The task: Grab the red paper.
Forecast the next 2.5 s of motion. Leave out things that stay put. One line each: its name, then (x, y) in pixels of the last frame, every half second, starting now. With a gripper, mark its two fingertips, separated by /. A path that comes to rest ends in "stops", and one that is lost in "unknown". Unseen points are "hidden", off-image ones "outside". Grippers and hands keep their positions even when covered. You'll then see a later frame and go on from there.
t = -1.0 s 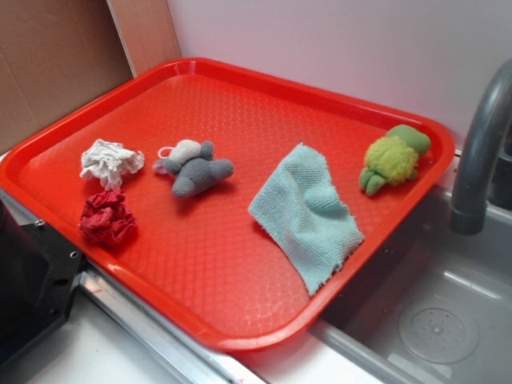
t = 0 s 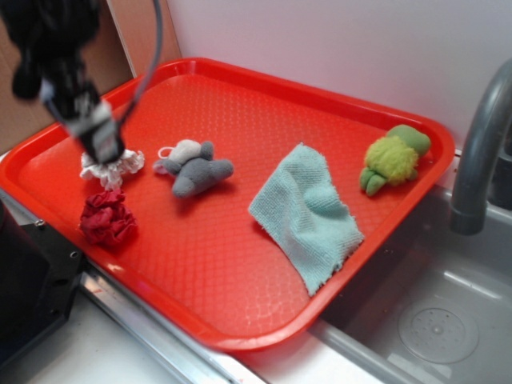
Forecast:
red crumpled paper: (108, 218) (108, 218) (108, 216) (107, 215) (114, 208) (102, 120)
robot's right gripper: (87, 123)/(118, 146) (77, 216)/(104, 243) (77, 220)/(104, 246) (97, 224)/(127, 249) (115, 218)/(146, 239) (91, 110)/(124, 122)

